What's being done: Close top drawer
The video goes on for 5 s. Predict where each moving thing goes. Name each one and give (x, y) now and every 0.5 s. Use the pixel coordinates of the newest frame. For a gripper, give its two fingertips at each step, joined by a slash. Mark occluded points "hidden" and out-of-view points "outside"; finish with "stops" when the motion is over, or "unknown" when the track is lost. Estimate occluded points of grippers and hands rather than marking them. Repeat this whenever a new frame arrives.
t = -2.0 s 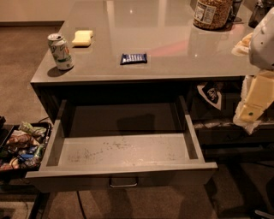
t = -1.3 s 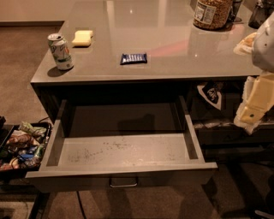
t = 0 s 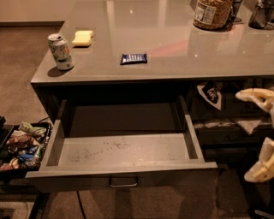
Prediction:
robot gripper: (236, 95)/(246, 178) (235, 110)/(248, 192) (236, 112)/(247, 194) (224, 132)/(231, 211) (206, 149)/(215, 217) (195, 159)/(208, 217) (193, 165)/(200, 217) (191, 183)/(192, 202) (185, 192)/(185, 197) (176, 195)/(176, 198) (172, 192)/(171, 195)

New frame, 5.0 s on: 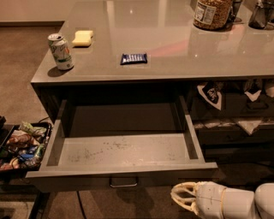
gray drawer with metal handle: (122, 142) (122, 142) (122, 142) (122, 141) (122, 138) (122, 135) (122, 133) (122, 129) (122, 123) (123, 122) (123, 120)
robot gripper: (172, 192)/(171, 195) (171, 192)/(171, 196) (168, 189)/(168, 192) (164, 184)/(164, 187) (162, 179)/(162, 182) (160, 174)/(160, 177) (158, 171)/(158, 174) (157, 164)/(157, 167) (155, 156)/(155, 159) (153, 152)/(153, 155) (151, 148)/(151, 151)

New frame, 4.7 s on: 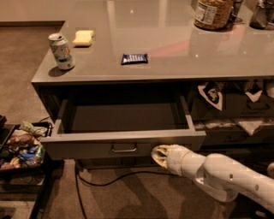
gray drawer with metal handle: (123, 122) (123, 119) (123, 116) (122, 112) (122, 110) (122, 108) (122, 106) (122, 105) stops
robot gripper: (152, 151)/(152, 154) (151, 146)/(151, 149) (150, 141)/(150, 144) (149, 136)/(149, 139) (151, 129)/(151, 132) (151, 123)/(151, 126) (150, 120)/(150, 123) stops

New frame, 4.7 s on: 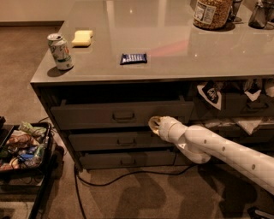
robot gripper: (149, 121)/(149, 124) (150, 119)/(150, 122) (151, 117)/(151, 119) (152, 116)/(152, 119) (153, 118)/(152, 121) (153, 121)/(153, 124) (157, 127)/(157, 130) (163, 134)/(161, 137) (171, 142)/(169, 145) (175, 145)/(173, 148) (176, 146)/(174, 149)

